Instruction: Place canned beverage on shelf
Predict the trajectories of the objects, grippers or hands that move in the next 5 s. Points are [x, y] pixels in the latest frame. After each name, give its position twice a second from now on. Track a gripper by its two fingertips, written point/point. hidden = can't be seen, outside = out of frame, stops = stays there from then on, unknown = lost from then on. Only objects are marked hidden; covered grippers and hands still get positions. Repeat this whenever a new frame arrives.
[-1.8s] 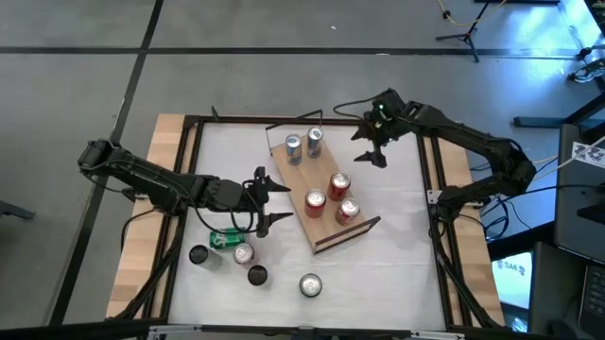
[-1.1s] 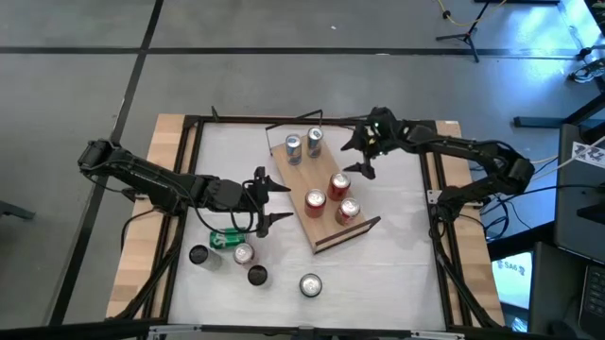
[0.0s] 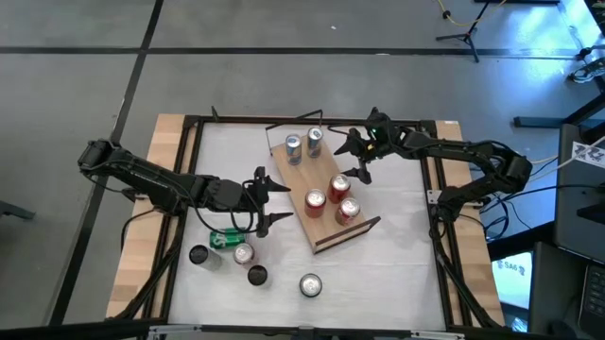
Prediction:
robot's right gripper: [337, 175]/[334, 155] [338, 177]/[333, 158] [337, 178]/[332, 158] [341, 155]/[343, 136] [338, 173]/[338, 155] [335, 188]/[340, 167] [331, 198]/[337, 176] [332, 199]/[337, 179] [333, 199]/[336, 184] stops

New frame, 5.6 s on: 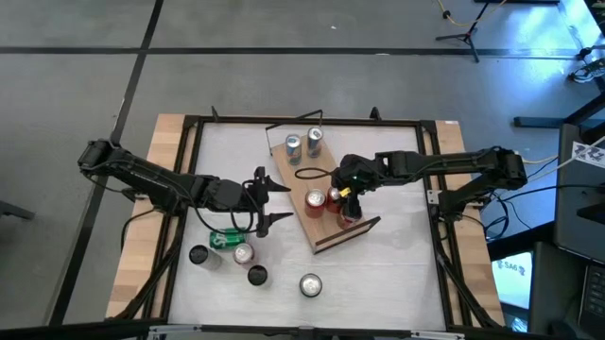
robot's left gripper: [291, 191]/[293, 213] [291, 191]/[293, 213] [291, 191]/[293, 213] [278, 196]/[280, 218] [249, 230]/[252, 251] [241, 242]/[245, 262] [238, 243]/[242, 264] [238, 242]/[242, 263] [238, 243]/[242, 263] [236, 246]/[239, 266] [242, 246]/[245, 266]
robot's right gripper: [332, 202]/[333, 185] [332, 202]/[333, 185] [332, 206]/[333, 181] [335, 202]/[337, 178] [342, 197]/[343, 172] stops

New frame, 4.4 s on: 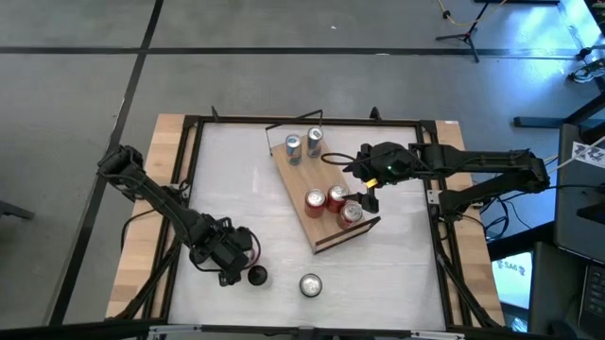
pinkish-red soda can: [246, 255] [247, 255] [249, 254] [250, 253] [252, 253] [255, 248] [266, 235] [275, 227] stops
robot's left gripper: [236, 247]/[239, 267] [240, 245]/[244, 265] [245, 242]/[249, 262] [247, 239]/[251, 259] [248, 241]/[251, 257] [250, 237]/[254, 253] [264, 222]/[267, 237] [271, 215]/[272, 230] stops

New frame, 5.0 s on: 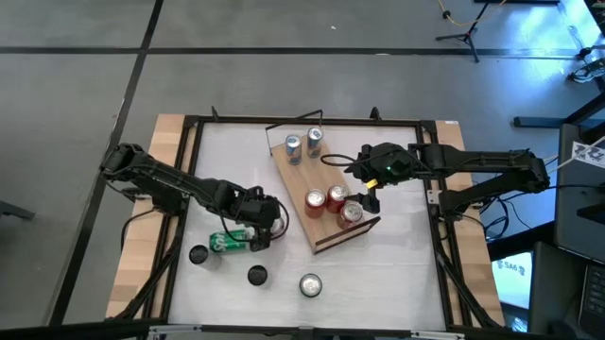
pinkish-red soda can: [276, 228] [277, 226] [277, 226] [277, 226] [276, 226] [276, 227] [277, 227] [287, 232] [297, 227] [302, 227] [306, 227]
robot's left gripper: [270, 214]/[273, 235] [271, 213]/[278, 232] [274, 210]/[281, 230] [272, 210]/[280, 230] [271, 216]/[278, 235] [272, 216]/[279, 235] [275, 217]/[281, 233] [288, 222]/[290, 240] [297, 215]/[297, 233] [304, 216]/[304, 233] [309, 216]/[310, 234]

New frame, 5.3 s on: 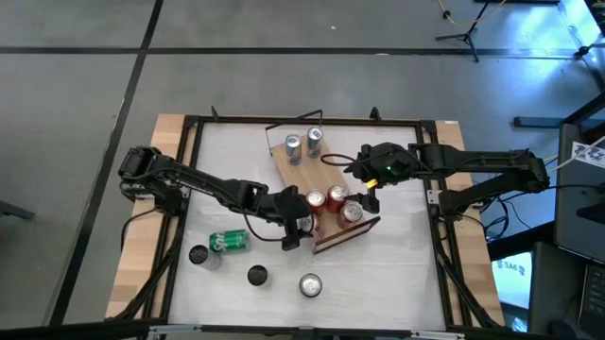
robot's left gripper: [311, 215]/[312, 233] [312, 212]/[313, 231] [312, 212]/[314, 232] [312, 212]/[314, 232] [312, 212]/[314, 232] [312, 210]/[314, 235] [311, 214]/[312, 238] [302, 208]/[303, 233] [291, 219]/[291, 245] [292, 229]/[293, 244] [299, 235]/[299, 239]

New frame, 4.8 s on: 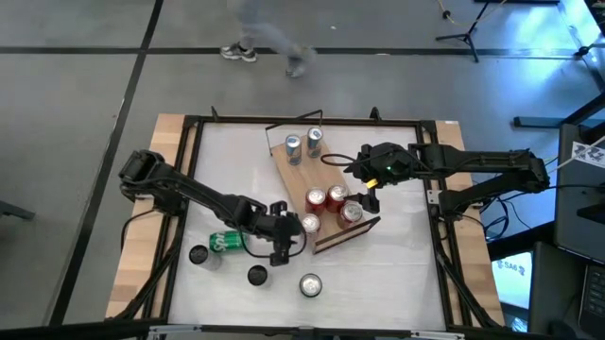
pinkish-red soda can: [310, 226] [314, 224] [318, 222] [320, 221] stops
robot's left gripper: [296, 235]/[296, 242] [304, 232]/[304, 233] [309, 230]/[309, 230] [312, 231]/[312, 231] [305, 218]/[305, 218] [299, 188]/[300, 189] [305, 190]/[305, 190] [307, 195]/[307, 195] [307, 197]/[307, 198] [299, 214]/[299, 215] [307, 231]/[307, 232]

